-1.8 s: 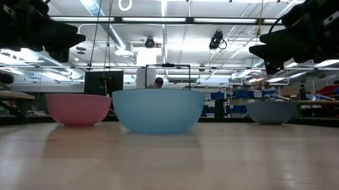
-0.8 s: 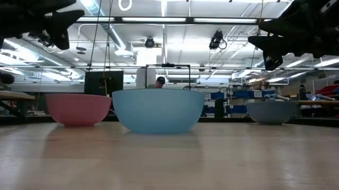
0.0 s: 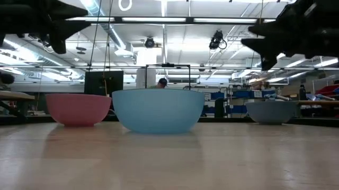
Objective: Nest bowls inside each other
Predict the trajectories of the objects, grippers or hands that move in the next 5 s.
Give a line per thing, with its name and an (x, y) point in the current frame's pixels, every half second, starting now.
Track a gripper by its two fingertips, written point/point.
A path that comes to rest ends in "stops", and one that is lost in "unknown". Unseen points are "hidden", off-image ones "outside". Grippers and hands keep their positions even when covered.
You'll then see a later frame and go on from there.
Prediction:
pale green bowl: hidden hidden hidden hidden hidden hidden hidden (103, 96) (123, 78) (141, 70) (148, 77)
robot's left gripper: (90, 23)/(88, 13) (111, 51)/(112, 45) (102, 55)/(107, 54) (86, 77)/(90, 77) (90, 96)/(93, 98) (85, 100)/(88, 102) (84, 112)/(87, 113) (93, 108)/(93, 108) (136, 68)/(136, 68) (151, 19)/(151, 19) (147, 74)/(145, 72)
robot's right gripper: (246, 31)/(240, 41) (231, 63)/(232, 70) (231, 63)/(232, 70) (229, 51)/(228, 60) (221, 30)/(218, 40) (220, 32)/(218, 42) (221, 28)/(218, 38) (220, 31)/(218, 40) (220, 35)/(219, 44) (222, 38)/(221, 47) (223, 35)/(220, 44)

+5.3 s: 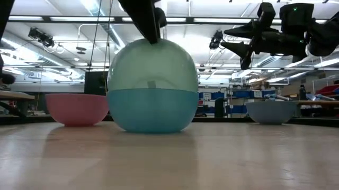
pale green bowl: (153, 82) (153, 87) (153, 91) (153, 91) (153, 91) (153, 91) (153, 91) (153, 91) (152, 94) stops
pink ribbed bowl: (78, 109) (78, 109) (78, 109) (78, 109) (78, 109) (82, 107) (102, 95) (128, 68) (146, 64) (146, 78) (146, 80)
robot's left gripper: (159, 49)/(155, 42) (153, 52)/(150, 42) (167, 78)/(166, 73) (161, 33)/(162, 27) (96, 79)/(92, 82) (85, 100)/(83, 103) (95, 104)/(95, 104) (139, 34)/(139, 34) (148, 52)/(146, 48) (148, 28)/(149, 20) (119, 13)/(123, 10)
robot's right gripper: (224, 33)/(221, 43) (223, 33)/(220, 45) (223, 33)/(220, 45) (223, 33)/(220, 45) (223, 35)/(220, 47) (221, 32)/(219, 44) (221, 32)/(218, 44) (220, 32)/(218, 44) (221, 32)/(218, 44) (230, 75)/(232, 84) (263, 82)/(268, 85)

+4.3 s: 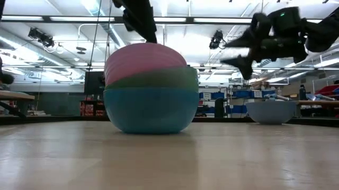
pink ribbed bowl: (146, 77) (146, 79) (146, 81) (146, 82) (146, 82) (146, 82) (146, 85) (147, 90) (147, 93) stops
grey ribbed bowl: (271, 112) (271, 112) (271, 112) (271, 112) (252, 92) (219, 59) (191, 49) (166, 56) (146, 63) (146, 66) (146, 66)
robot's left gripper: (155, 41)/(154, 30) (133, 15)/(136, 9) (103, 13)/(108, 11) (94, 3)/outside outside outside outside (63, 19)/(64, 12) (30, 14)/outside outside outside
robot's right gripper: (222, 49)/(220, 63) (249, 74)/(253, 78) (267, 94)/(272, 95) (266, 106)/(270, 106) (255, 107)/(255, 107) (219, 46)/(219, 46) (177, 23)/(177, 23) (155, 25)/(155, 29) outside outside outside

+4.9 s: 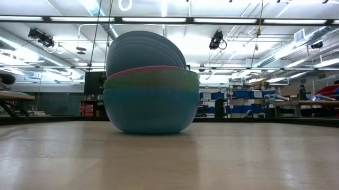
pale green bowl: (151, 98) (151, 98) (151, 98) (151, 98) (151, 98) (149, 98) (146, 98) stops
pink ribbed bowl: (148, 92) (148, 92) (148, 92) (148, 92) (148, 92) (147, 92) (142, 93) stops
grey ribbed bowl: (146, 66) (146, 66) (146, 66) (146, 66) (146, 67) (145, 74) (141, 82) (139, 85) stops
dark green ribbed bowl: hidden hidden hidden (49, 14) (135, 9) (149, 34) (140, 59) (137, 69) stops
robot's left gripper: outside outside outside outside (128, 2)/(128, 2) (138, 30)/(138, 30) (132, 54)/(129, 51) (145, 23)/(142, 8) outside outside outside
robot's right gripper: outside outside outside outside/(213, 0) outside outside outside (328, 14)/(325, 29) outside outside outside

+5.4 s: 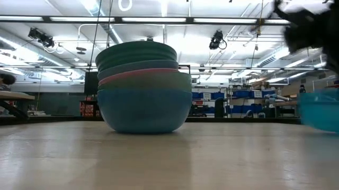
small translucent teal bowl: (329, 110) (230, 36) (157, 17) hidden hidden hidden hidden hidden hidden hidden hidden
small translucent yellow bowl: hidden hidden hidden hidden hidden hidden hidden (1, 74) (63, 52) (117, 41) (135, 57)
robot's left gripper: outside outside outside outside outside outside outside outside (51, 42)/(51, 42) (126, 38)/(126, 38) (132, 54)/(129, 50)
robot's right gripper: outside (228, 20)/(228, 20) outside (143, 30)/(143, 32) outside/(140, 13) outside outside outside outside outside outside

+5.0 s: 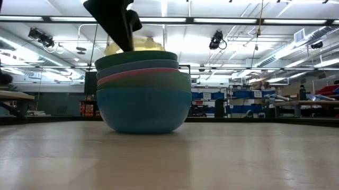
light blue bowl: (144, 110) (144, 110) (144, 110) (144, 110) (144, 110) (144, 110) (144, 110) (144, 110) (147, 110) (161, 111) (172, 111)
pale green bowl: (144, 99) (144, 99) (144, 99) (144, 99) (144, 99) (144, 99) (144, 99) (144, 99) (147, 99) (162, 100) (172, 101)
pink ribbed bowl: (140, 93) (140, 93) (140, 93) (140, 93) (140, 93) (140, 93) (140, 93) (140, 93) (143, 93) (159, 95) (169, 96)
grey ribbed bowl: (139, 85) (139, 85) (139, 85) (139, 85) (139, 85) (139, 85) (139, 85) (139, 85) (142, 85) (158, 87) (168, 90)
dark green ribbed bowl: (137, 75) (137, 75) (137, 75) (137, 75) (137, 75) (137, 75) (137, 75) (137, 75) (141, 76) (158, 79) (167, 81)
small translucent pink bowl: hidden hidden hidden hidden hidden hidden (333, 96) (206, 33) (153, 35) (154, 58) (165, 62)
robot's left gripper: (132, 54)/(129, 50) (127, 37)/(118, 25) outside outside outside outside outside (97, 8)/(96, 3) (67, 33)/(67, 30) (64, 31)/(63, 27) (58, 29)/(57, 23)
robot's right gripper: outside outside outside outside outside outside outside (197, 1)/(197, 1) (147, 13)/(147, 13) (160, 52)/(160, 52) (182, 59)/(181, 63)

